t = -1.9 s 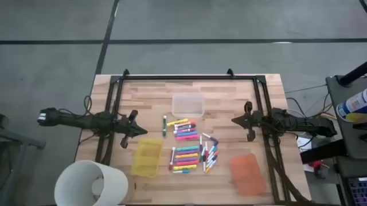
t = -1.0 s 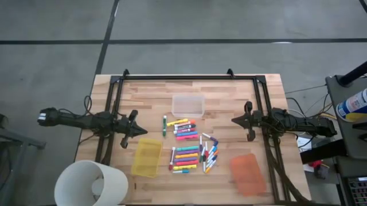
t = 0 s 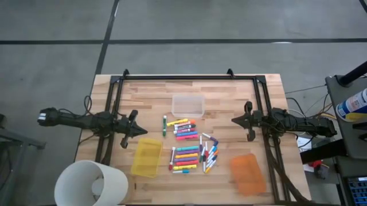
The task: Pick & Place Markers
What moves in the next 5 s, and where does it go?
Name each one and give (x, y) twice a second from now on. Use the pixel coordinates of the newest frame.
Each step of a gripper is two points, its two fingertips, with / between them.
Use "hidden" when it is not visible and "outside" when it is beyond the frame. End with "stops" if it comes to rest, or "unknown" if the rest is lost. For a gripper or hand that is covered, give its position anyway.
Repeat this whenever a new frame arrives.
white marker with indigo cap: (213, 148) (213, 148) (213, 148) (213, 148) hidden hidden hidden (212, 148) (215, 147) (232, 153) hidden
robot's right gripper: (231, 120)/(231, 120) (233, 118)/(233, 118) (228, 124)/(227, 122) (220, 138)/(219, 131) (216, 143)/(214, 137) (217, 149)/(214, 145) (218, 147)/(216, 144) (218, 141)/(218, 140) (220, 138)/(219, 137) (236, 153)/(236, 152) (252, 172)/(252, 171)

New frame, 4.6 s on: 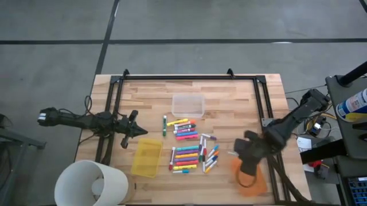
white marker with indigo cap: (236, 154) hidden hidden hidden hidden hidden hidden hidden hidden (253, 168) (253, 168)
robot's right gripper: (240, 157)/(240, 157) (253, 173)/(253, 173) (253, 176)/(254, 175) (253, 177)/(254, 175) (254, 178)/(256, 172) (246, 171)/(247, 165) (231, 163)/(231, 158) (215, 164)/(214, 159) (209, 165)/(208, 160) (210, 171)/(208, 166) (211, 171)/(209, 167)

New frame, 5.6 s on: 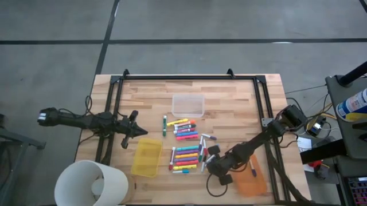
white marker with yellow cap: hidden hidden hidden (240, 171) hidden hidden hidden (248, 177) (248, 177) hidden hidden
robot's right gripper: (210, 169)/(210, 168) (215, 167)/(214, 166) (227, 168)/(227, 167) (242, 175)/(243, 174) (249, 175)/(249, 174) (248, 174)/(248, 173) (246, 175)/(248, 170) (245, 176)/(248, 169) (245, 176)/(248, 170) (238, 176)/(240, 169) (228, 168)/(229, 161)

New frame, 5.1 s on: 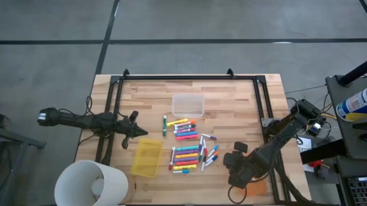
white marker with blue cap: (212, 161) (212, 161) (212, 161) (212, 161) (212, 161) hidden hidden hidden (236, 165) (247, 170) (249, 171)
robot's right gripper: (228, 167)/(229, 161) (224, 168)/(225, 161) (216, 165)/(216, 158) (215, 162)/(214, 156) (211, 164)/(211, 159) (212, 167)/(211, 163) (212, 166)/(212, 165) (218, 165)/(217, 165) (233, 165)/(233, 164) (246, 172)/(246, 171) (246, 171)/(246, 171)

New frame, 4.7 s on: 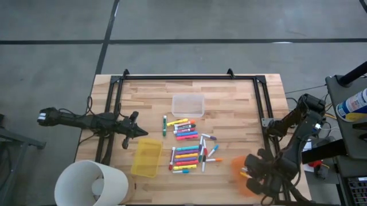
robot's right gripper: (247, 172)/(248, 171) (246, 171)/(246, 170) (246, 172)/(248, 168) (245, 174)/(247, 169) (242, 172)/(244, 168) (230, 165)/(231, 160) (217, 159)/(217, 154) (213, 159)/(213, 155) (212, 163)/(212, 159) (213, 163)/(213, 160) (214, 162)/(214, 161)

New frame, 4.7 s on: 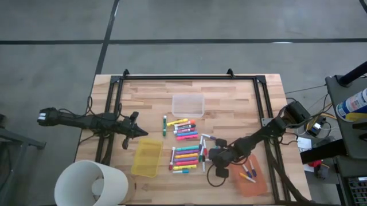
white marker with orange cap: (214, 160) hidden hidden hidden hidden (249, 173) (248, 173) (247, 173) hidden hidden hidden
robot's right gripper: (213, 163)/(213, 161) (215, 161)/(215, 161) (222, 163)/(222, 162) (242, 166)/(242, 165) (251, 171)/(251, 171) (250, 174)/(251, 173) (249, 175)/(250, 173) (248, 175)/(250, 173) (249, 176)/(250, 174) (249, 177)/(250, 175) (239, 172)/(240, 170)

